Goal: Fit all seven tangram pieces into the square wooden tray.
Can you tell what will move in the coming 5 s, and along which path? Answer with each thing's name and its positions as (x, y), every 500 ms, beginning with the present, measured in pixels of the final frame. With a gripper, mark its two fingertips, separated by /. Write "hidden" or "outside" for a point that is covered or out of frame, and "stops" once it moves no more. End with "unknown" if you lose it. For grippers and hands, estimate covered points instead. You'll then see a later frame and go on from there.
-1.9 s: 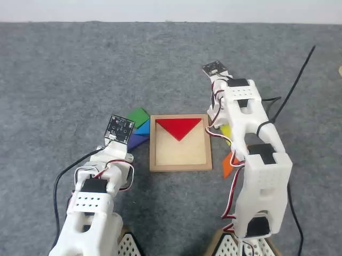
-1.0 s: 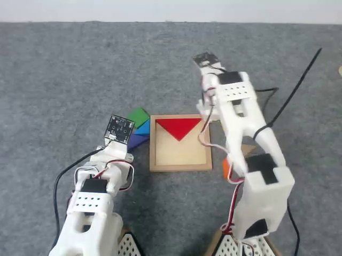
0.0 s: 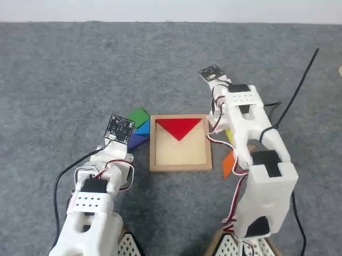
right gripper: (219, 130)/(236, 119) (219, 131)/(236, 120) (218, 131)/(235, 120) (219, 131)/(236, 120) (221, 130)/(238, 119) (222, 127)/(237, 117) (218, 133)/(231, 121) (220, 128)/(231, 117) (223, 125)/(234, 114) (221, 130)/(228, 114) (221, 131)/(228, 114)

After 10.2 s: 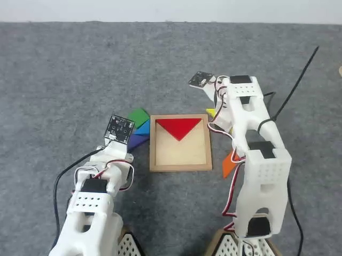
yellow large triangle: (227, 119) (227, 119) (227, 119) (227, 119) (227, 119) (227, 119) (229, 122) (232, 127) (232, 131) (228, 130) (228, 130)
right gripper: (222, 130)/(230, 113) (222, 130)/(230, 112) (222, 130)/(230, 112) (224, 125)/(234, 108) (221, 129)/(231, 111) (221, 131)/(229, 112) (223, 131)/(231, 113) (225, 133)/(235, 115) (227, 139)/(239, 123) (221, 140)/(235, 123) (221, 138)/(236, 123)

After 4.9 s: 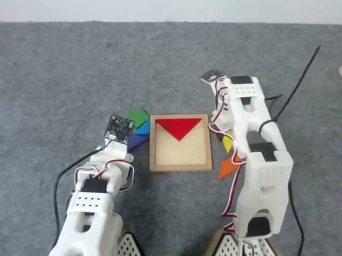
yellow large triangle: (228, 130) (227, 126) (191, 134) (175, 141) (170, 141) (166, 138) (166, 144) (168, 146) stops
right gripper: (220, 138)/(236, 122) (220, 133)/(236, 119) (183, 144)/(197, 128) (166, 150)/(181, 135) (161, 148)/(177, 135) (159, 144)/(175, 133) (156, 153)/(173, 139) (155, 153)/(174, 139) (156, 154)/(175, 141) (163, 158)/(180, 145) (169, 159)/(185, 147)

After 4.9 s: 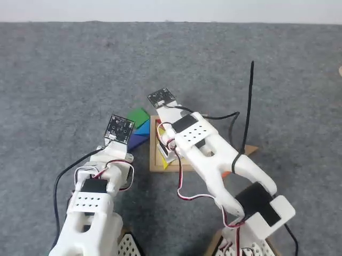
left gripper: (124, 173)/(120, 172) (124, 173)/(120, 172) (124, 173)/(120, 172) (124, 173)/(120, 172) (124, 173)/(120, 172) (124, 173)/(119, 171) (118, 167)/(114, 165) (111, 137)/(104, 135) (125, 120)/(116, 115) (140, 134)/(128, 127) (143, 144)/(130, 136)
right gripper: (168, 161)/(184, 149) (172, 164)/(188, 151) (170, 164)/(185, 151) (171, 150)/(186, 139) (208, 161)/(223, 155) (235, 171)/(250, 168) (240, 170)/(255, 169) (240, 171)/(256, 170) (240, 171)/(256, 170) (246, 170)/(262, 171) (243, 161)/(259, 161)

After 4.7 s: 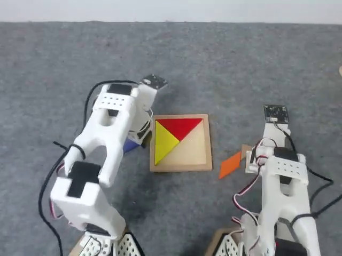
orange parallelogram: (230, 165) (230, 165) (230, 165) (230, 165) (230, 165) (234, 170) (235, 171) (235, 170) (237, 170) (244, 171) (250, 172)
left gripper: (144, 146)/(131, 137) (142, 143)/(130, 136) (141, 141)/(129, 136) (141, 143)/(129, 137) (137, 140)/(125, 135) stops
right gripper: (250, 170)/(266, 171) (238, 155)/(254, 155) (232, 146)/(248, 147) (228, 152)/(244, 152) (215, 165)/(231, 160) (227, 160)/(242, 158) (229, 156)/(245, 153) (226, 161)/(241, 157) (224, 168)/(239, 163) (232, 164)/(247, 159) (239, 157)/(254, 153)

